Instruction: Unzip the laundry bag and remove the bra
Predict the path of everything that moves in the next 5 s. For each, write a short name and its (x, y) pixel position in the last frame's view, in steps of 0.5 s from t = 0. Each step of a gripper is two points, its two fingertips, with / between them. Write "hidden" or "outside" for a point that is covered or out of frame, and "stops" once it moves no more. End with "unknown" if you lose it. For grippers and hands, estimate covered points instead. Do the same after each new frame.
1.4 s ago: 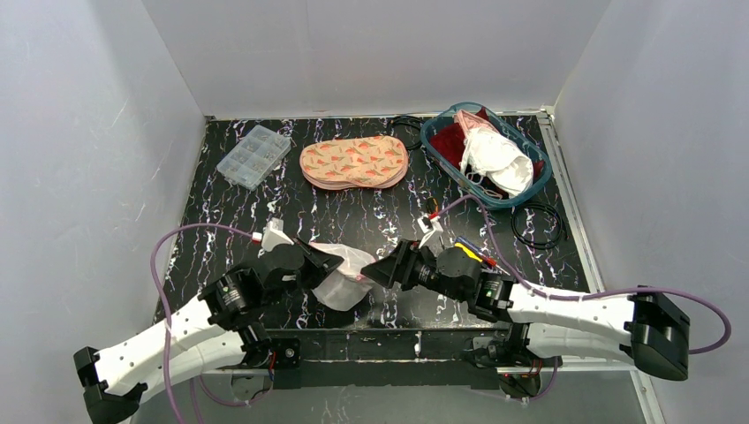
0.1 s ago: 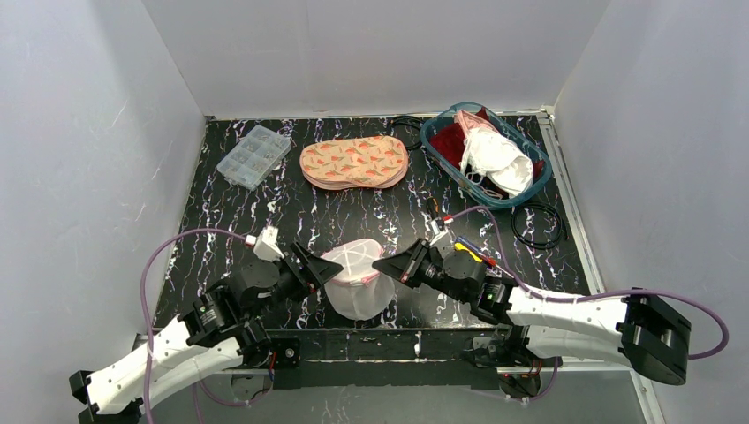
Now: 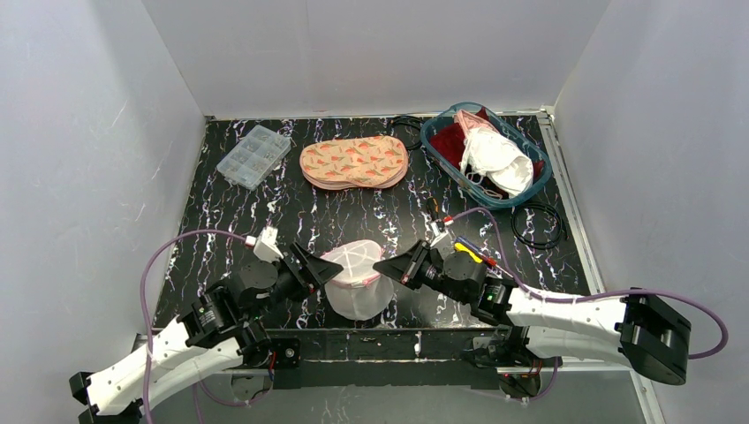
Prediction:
white mesh laundry bag with pink trim: (357, 279) (346, 273) (335, 267) (332, 262) (335, 260) (338, 258) stops
robot's left gripper: (327, 277)/(341, 266) (348, 281)/(354, 275) (336, 266)/(337, 265) (339, 242)/(341, 242) (343, 249)/(344, 248) stops
robot's right gripper: (375, 264)/(375, 264) (376, 267)/(376, 267) (384, 260)/(399, 256) (362, 277)/(371, 263) (362, 273)/(364, 259) (361, 273)/(362, 264) (362, 268)/(361, 261) stops

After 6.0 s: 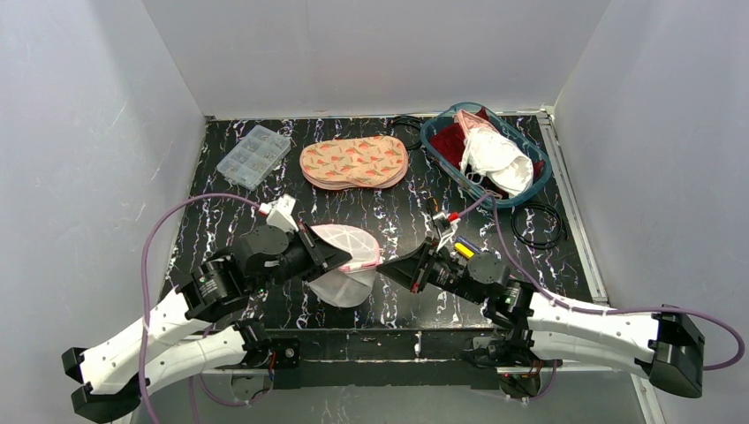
white mesh laundry bag with pink trim: (343, 265) (380, 258) (397, 253) (398, 252) (397, 252) (397, 253) (396, 253) (386, 250) (388, 254) (393, 260) (392, 261)
robot's left gripper: (349, 254)/(350, 254) (379, 249)/(384, 249) (364, 257)/(385, 251) (364, 278)/(384, 268) (366, 271)/(383, 258) (374, 262)/(376, 260) (367, 259)/(368, 258) (370, 241)/(372, 240) (374, 257)/(376, 257) (354, 262)/(374, 257) (364, 289)/(383, 279)
robot's right gripper: (378, 265)/(378, 265) (406, 273)/(406, 273) (402, 282)/(402, 282) (388, 277)/(388, 277) (385, 277)/(385, 277) (386, 277)/(386, 277) (406, 281)/(406, 281) (410, 271)/(410, 271) (405, 288)/(405, 288) (397, 285)/(397, 285) (388, 287)/(388, 287)

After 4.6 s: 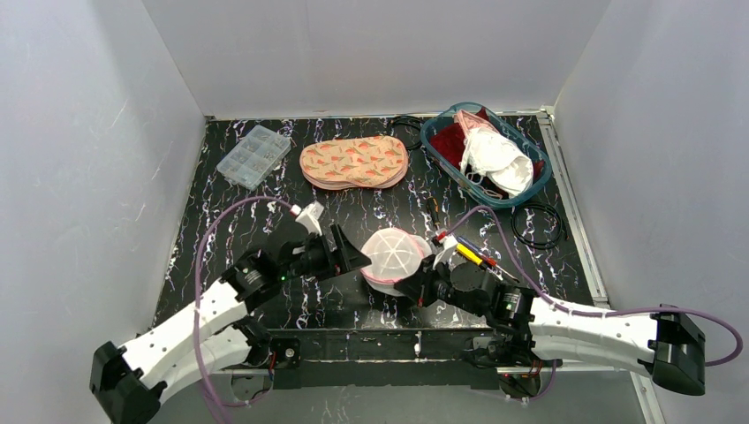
white mesh laundry bag with pink trim: (394, 261) (392, 261) (395, 263) (396, 266) (390, 261) (390, 265) (390, 269) (391, 274) (390, 278) (382, 268) (383, 269)
robot's left gripper: (351, 268)/(370, 261) (366, 287)/(383, 276) (371, 276)/(375, 273) (370, 269)/(371, 268) (366, 259)/(367, 258) (348, 278)/(369, 268) (351, 289)/(373, 279) (365, 281)/(377, 275) (368, 273)/(370, 272) (363, 255)/(364, 255) (360, 276)/(371, 271)
robot's right gripper: (395, 284)/(395, 284) (387, 287)/(387, 287) (386, 288)/(386, 288) (401, 287)/(401, 287) (412, 283)/(412, 283) (407, 292)/(407, 292) (392, 296)/(392, 296) (382, 302)/(382, 302) (389, 297)/(389, 297) (406, 282)/(406, 282) (408, 293)/(408, 293)

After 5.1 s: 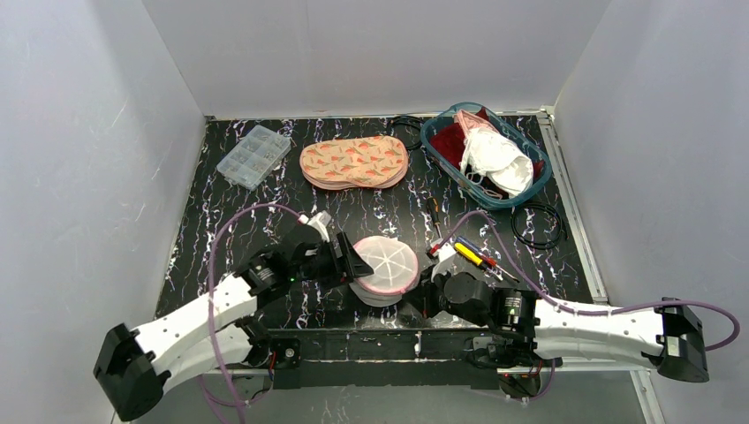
robot's left gripper: (354, 278)/(372, 271) (351, 296)/(371, 287) (359, 287)/(369, 282) (361, 279)/(362, 278) (359, 263)/(361, 262) (370, 272)/(372, 271) (343, 286)/(360, 279) (350, 307)/(367, 299) (354, 290)/(360, 286) (354, 281)/(355, 281) (361, 262)/(363, 261)
robot's right gripper: (403, 295)/(403, 295) (384, 301)/(384, 301) (375, 306)/(375, 306) (380, 301)/(380, 301) (403, 287)/(403, 287) (405, 297)/(405, 297) (384, 305)/(384, 305) (368, 306)/(368, 306) (368, 305)/(368, 305) (384, 298)/(384, 298) (403, 289)/(403, 289)

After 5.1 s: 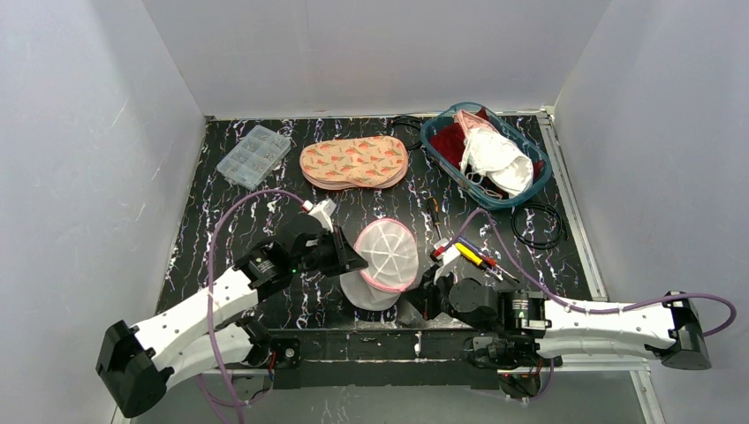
white mesh laundry bag with pink trim: (379, 265) (376, 267) (373, 269) (370, 271) (364, 273) (360, 272) (360, 273) (360, 268) (360, 274) (362, 276) (364, 279)
robot's left gripper: (364, 264)/(367, 264) (341, 285)/(361, 280) (345, 299)/(364, 290) (357, 284)/(363, 281) (349, 275)/(350, 274) (336, 280)/(355, 267) (339, 281)/(355, 271) (339, 273)/(340, 272) (335, 274)/(339, 271) (326, 284)/(341, 275) (330, 240)/(354, 245)
robot's right gripper: (403, 292)/(403, 292) (386, 305)/(386, 305) (369, 303)/(369, 303) (371, 302)/(371, 302) (380, 297)/(380, 297) (387, 291)/(387, 291) (381, 293)/(381, 293) (383, 294)/(383, 294) (382, 295)/(390, 289) (383, 294)/(402, 291) (394, 294)/(411, 291)

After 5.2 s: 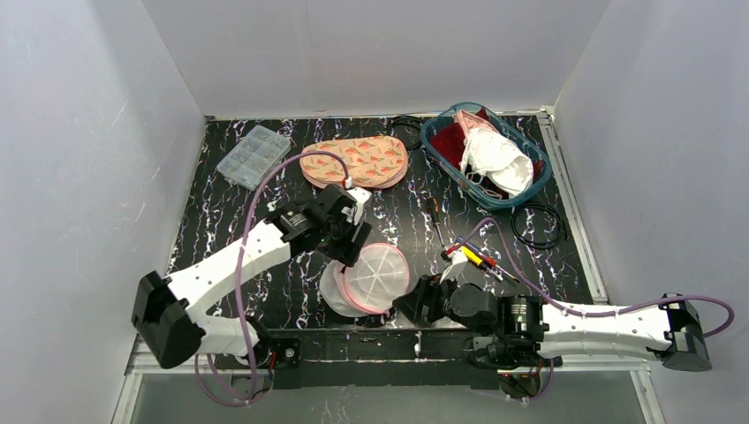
robot's left gripper: (334, 246)/(355, 258) (347, 257)/(348, 258) (343, 262)/(344, 262) (338, 263)/(339, 262) (340, 264)/(341, 263) (336, 266)/(337, 265) (328, 266)/(329, 265) (323, 265)/(324, 264) (316, 264)/(317, 263) (296, 265)/(322, 255) (314, 245)/(343, 262)
robot's right gripper: (394, 301)/(411, 295) (393, 305)/(411, 298) (399, 273)/(421, 269) (352, 280)/(373, 266) (349, 280)/(372, 267) (361, 275)/(364, 274) (377, 275)/(377, 275) (393, 286)/(393, 286) (410, 294)/(426, 278) (383, 296)/(406, 287) (380, 296)/(401, 287)

